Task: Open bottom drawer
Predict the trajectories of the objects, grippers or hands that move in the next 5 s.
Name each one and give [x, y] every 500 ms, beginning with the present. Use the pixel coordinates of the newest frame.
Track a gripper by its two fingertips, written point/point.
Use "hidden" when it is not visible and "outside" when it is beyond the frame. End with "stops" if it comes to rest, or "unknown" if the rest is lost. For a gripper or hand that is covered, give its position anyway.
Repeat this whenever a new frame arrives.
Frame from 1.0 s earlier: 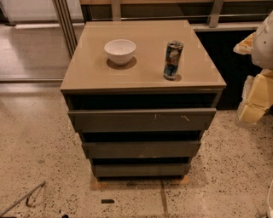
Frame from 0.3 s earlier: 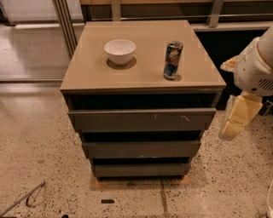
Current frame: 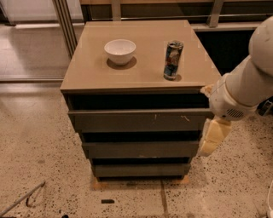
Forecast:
robot gripper with yellow fingers: [201, 90]/[203, 154] [188, 104]/[188, 162] [182, 116]/[182, 170] [177, 136]/[176, 183] [174, 145]/[174, 189] [171, 152]/[171, 195] [167, 160]/[167, 200] [163, 167]/[163, 205] [161, 169]/[161, 207] [163, 168]/[163, 205] [165, 167]/[165, 202]

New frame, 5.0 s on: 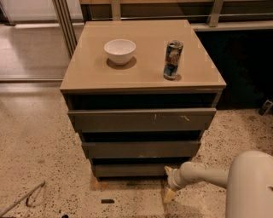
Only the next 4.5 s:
robot gripper with yellow fingers: [165, 167]/[165, 202] [165, 164]/[165, 198] [165, 161]/[165, 194] [164, 160]/[163, 192] [163, 160]/[162, 190] [162, 159]/[160, 189] [162, 160]/[161, 190] [162, 162]/[162, 193] [165, 164]/[165, 195] [165, 166]/[165, 196]

